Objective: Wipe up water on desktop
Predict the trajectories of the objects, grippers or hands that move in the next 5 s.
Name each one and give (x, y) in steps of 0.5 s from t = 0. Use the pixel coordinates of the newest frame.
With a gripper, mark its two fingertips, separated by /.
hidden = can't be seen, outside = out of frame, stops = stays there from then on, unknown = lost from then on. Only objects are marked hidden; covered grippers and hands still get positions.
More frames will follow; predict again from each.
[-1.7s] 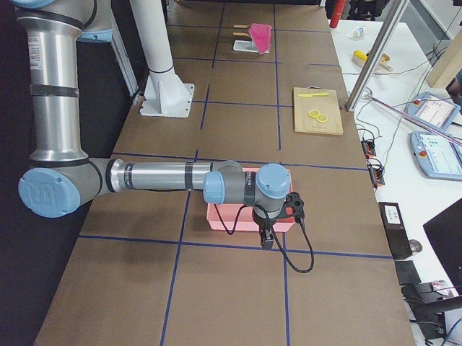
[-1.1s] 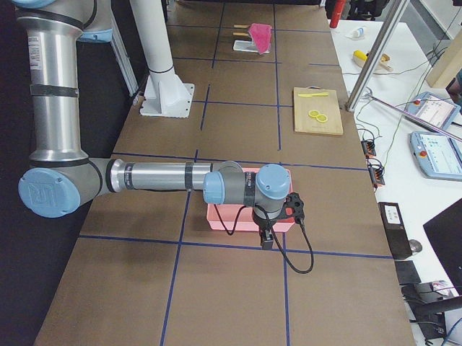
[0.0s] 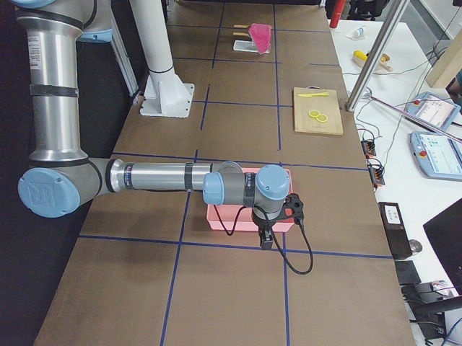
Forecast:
pink cloth: (261, 37) (261, 37) (261, 37) (261, 37) (261, 37) (261, 37) (261, 40) (261, 44) (262, 48) (264, 59) (266, 71)
robot's left gripper: outside/(260, 1) (261, 10)/(259, 15) (258, 21)/(257, 27) (258, 25)/(256, 31) (257, 28)/(256, 32) (257, 30)/(257, 30) (258, 27)/(258, 28) (261, 24)/(261, 24) (259, 36)/(260, 36) (253, 53)/(253, 53) (260, 64)/(260, 64)
robot's right gripper: (259, 219)/(263, 244) (257, 219)/(262, 244) (257, 220)/(261, 245) (257, 220)/(261, 245) (257, 220)/(261, 245) (257, 220)/(261, 245) (257, 219)/(262, 245) (256, 209)/(260, 235) (260, 184)/(266, 208) (262, 161)/(269, 181) (261, 126)/(269, 144)

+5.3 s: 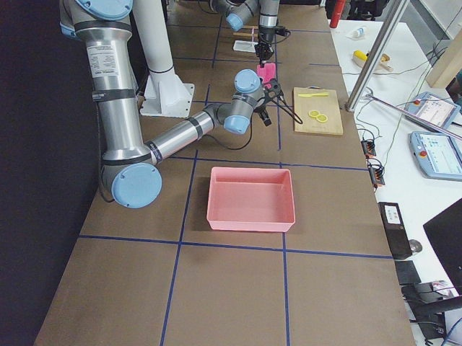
pink cloth: (266, 78) (264, 81) (262, 85) (260, 88) (255, 90) (253, 92) (253, 92) (251, 92) stops
robot's left gripper: (262, 70)/(262, 70) (258, 75)/(258, 75) (258, 77)/(258, 77) (256, 80)/(256, 80) (251, 82)/(251, 82) (250, 83)/(250, 84) (249, 83)/(249, 84) (246, 84)/(247, 84) (243, 83)/(243, 84) stops
robot's right gripper: (259, 106)/(268, 123) (254, 88)/(264, 103) (245, 82)/(255, 95) (239, 80)/(249, 92) (239, 80)/(248, 91) (240, 79)/(250, 90) (238, 80)/(248, 90) (237, 80)/(247, 91) (239, 83)/(246, 91) (242, 87)/(245, 90) (243, 88)/(244, 89)

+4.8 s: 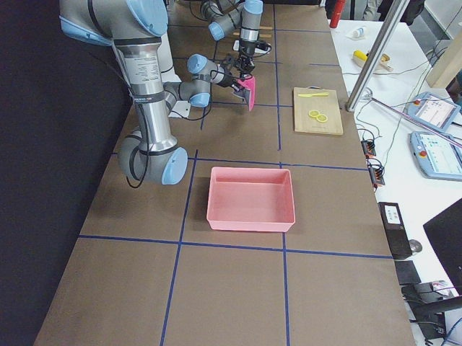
pink cloth: (247, 92) (247, 92) (247, 98) (247, 105) (248, 112) (242, 125) (236, 138) (236, 137) (235, 137) (235, 137) (235, 133)
robot's left gripper: (242, 83)/(243, 84) (242, 83)/(243, 84) (240, 78)/(248, 81) (255, 64)/(265, 66) (268, 52)/(275, 54) (275, 40)/(281, 42) (276, 30)/(281, 33) (274, 21)/(276, 26) (273, 14)/(273, 20) (273, 12)/(273, 17) (273, 7)/(272, 13)
robot's right gripper: (242, 87)/(244, 89) (243, 88)/(244, 89) (243, 89)/(244, 90) (243, 92)/(244, 93) (243, 102)/(243, 103) (242, 124)/(242, 125) (236, 128)/(236, 129) (238, 106)/(237, 107) (238, 122)/(237, 123) (234, 145)/(234, 147) (237, 121)/(237, 122)

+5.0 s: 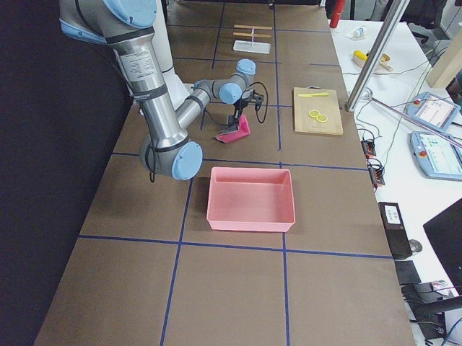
pink cloth: (235, 130) (236, 116) (240, 126) (244, 141) (245, 156) (242, 173) (242, 187) (242, 202) (242, 206) stops
robot's left gripper: (273, 6)/(272, 13) (271, 5)/(270, 12) (271, 4)/(269, 11) (269, 2)/(266, 10) (266, 3)/(263, 10) (265, 3)/(262, 10) (265, 3)/(262, 10) (265, 3)/(262, 10) (264, 3)/(261, 9) outside/(261, 6) (263, 0)/(261, 5)
robot's right gripper: (237, 118)/(237, 119) (238, 108)/(238, 109) (235, 130)/(234, 131) (241, 137)/(241, 138) (244, 149)/(244, 150) (245, 180)/(245, 182) (247, 190)/(247, 192) (246, 187)/(245, 196) (252, 176)/(251, 196) (250, 194)/(251, 217) (246, 203)/(246, 227)

